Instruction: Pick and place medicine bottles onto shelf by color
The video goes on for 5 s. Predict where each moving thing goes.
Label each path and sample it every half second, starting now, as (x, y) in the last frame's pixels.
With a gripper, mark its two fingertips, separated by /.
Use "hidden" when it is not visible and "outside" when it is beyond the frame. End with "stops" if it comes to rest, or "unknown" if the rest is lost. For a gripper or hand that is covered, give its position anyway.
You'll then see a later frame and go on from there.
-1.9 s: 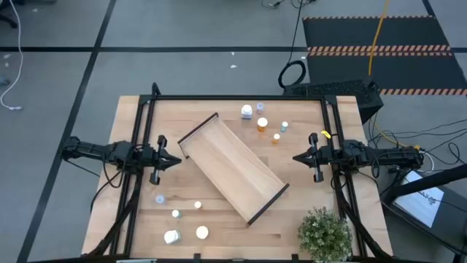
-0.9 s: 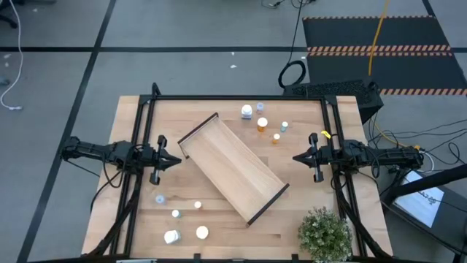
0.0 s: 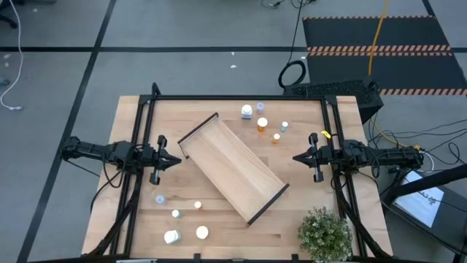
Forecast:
robot's left gripper: (181, 161)/(181, 162) (181, 161)/(181, 162) (181, 161)/(181, 162) (181, 161)/(181, 162) (181, 161)/(181, 162) (181, 161)/(181, 162) (176, 157)/(176, 158) (169, 147)/(169, 147) (170, 138)/(170, 139) (188, 141)/(188, 143) (191, 137)/(191, 139)
robot's right gripper: (292, 160)/(292, 160) (292, 160)/(292, 160) (292, 160)/(292, 160) (292, 160)/(292, 160) (292, 160)/(292, 160) (292, 160)/(292, 160) (292, 160)/(292, 160) (292, 158)/(292, 158) (292, 158)/(292, 158) (296, 148)/(296, 148) (290, 140)/(290, 140)

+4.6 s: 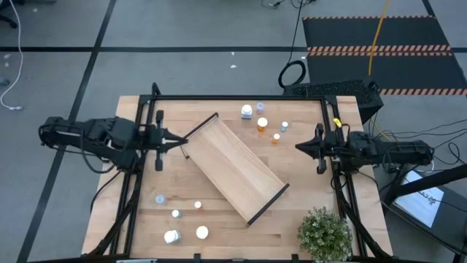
robot's left gripper: (190, 140)/(190, 141) (192, 138)/(192, 139) (195, 143)/(195, 144) (191, 158)/(190, 161) (190, 172)/(189, 178) (198, 192)/(197, 198) (200, 194)/(200, 200) (202, 202)/(202, 208) (203, 207)/(203, 219) (201, 199)/(201, 210) (199, 199)/(200, 210)
robot's right gripper: (296, 146)/(296, 146) (287, 139)/(287, 139) (278, 140)/(278, 140) (272, 142)/(272, 142) (272, 142)/(272, 142) (272, 142)/(272, 142) (272, 147)/(272, 147) stops

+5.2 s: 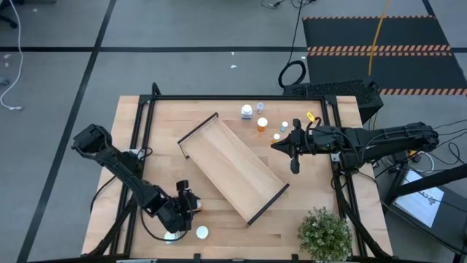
small amber pill bottle: (198, 206) (198, 206) (198, 206) (198, 205) (198, 203) (195, 190) (192, 176) (196, 156) (202, 136) (212, 126) (217, 124)
robot's left gripper: (199, 199)/(200, 210) (199, 199)/(200, 210) (199, 201)/(200, 208) (199, 201)/(200, 208) (199, 198)/(199, 205) (193, 187)/(193, 195) (192, 170)/(192, 178) (196, 151)/(197, 158) (200, 129)/(202, 136) (211, 122)/(214, 128) (217, 114)/(219, 120)

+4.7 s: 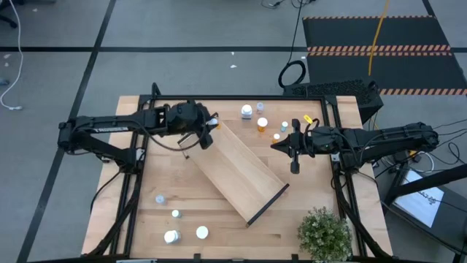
robot's left gripper: (215, 119)/(217, 125) (217, 117)/(220, 123) (218, 120)/(220, 125) (217, 120)/(220, 126) (217, 120)/(220, 126) (216, 120)/(219, 125) (214, 120)/(218, 126) (213, 118)/(219, 128) (206, 119)/(212, 130) (196, 134)/(202, 146) (190, 166)/(193, 180)
robot's right gripper: (271, 147)/(271, 147) (271, 146)/(271, 146) (271, 147)/(271, 147) (271, 147)/(271, 147) (271, 147)/(271, 147) (271, 147)/(271, 147) (271, 147)/(271, 147) (271, 147)/(271, 147) (271, 147)/(271, 147) (271, 147)/(271, 147) (271, 157)/(271, 157)

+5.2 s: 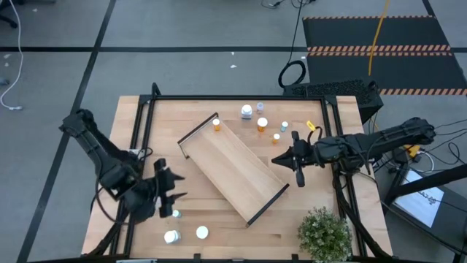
robot's left gripper: (185, 180)/(187, 193) (184, 181)/(186, 195) (190, 166)/(192, 179) (190, 158)/(193, 172) (194, 156)/(196, 169) (194, 156)/(197, 169) (194, 156)/(196, 169) (194, 156)/(196, 169) (195, 156)/(197, 170) (198, 151)/(201, 164) (206, 146)/(209, 160)
robot's right gripper: (272, 161)/(272, 161) (275, 140)/(275, 140) (275, 134)/(275, 133) (275, 141)/(276, 136) (276, 139)/(278, 133) (272, 141)/(276, 133) (272, 142)/(275, 134) (273, 141)/(275, 136) (273, 137)/(275, 132) (274, 134)/(276, 130) (276, 133)/(278, 128)

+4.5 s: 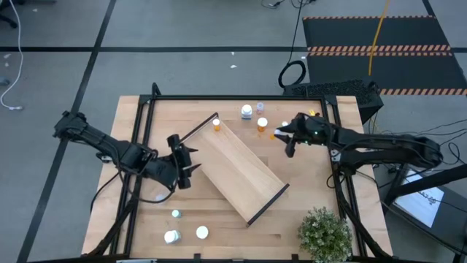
small amber pill bottle: (275, 134) (269, 137) (264, 139) (257, 142) (248, 145) (239, 149) (233, 151) (233, 152) (233, 152) (238, 154) (241, 154)
robot's left gripper: (198, 151)/(201, 164) (206, 146)/(209, 160) (208, 145)/(211, 158) (213, 141)/(217, 155) (226, 150)/(228, 164) (228, 151)/(230, 164) (233, 149)/(235, 160) stops
robot's right gripper: (274, 134)/(276, 130) (276, 133)/(278, 128) (273, 137)/(274, 131) (253, 146)/(254, 139) (237, 154)/(237, 147) (234, 153)/(235, 146) (234, 153)/(235, 146) (234, 153)/(235, 146) (234, 153)/(235, 146) (234, 155)/(235, 145) (240, 158)/(241, 148)

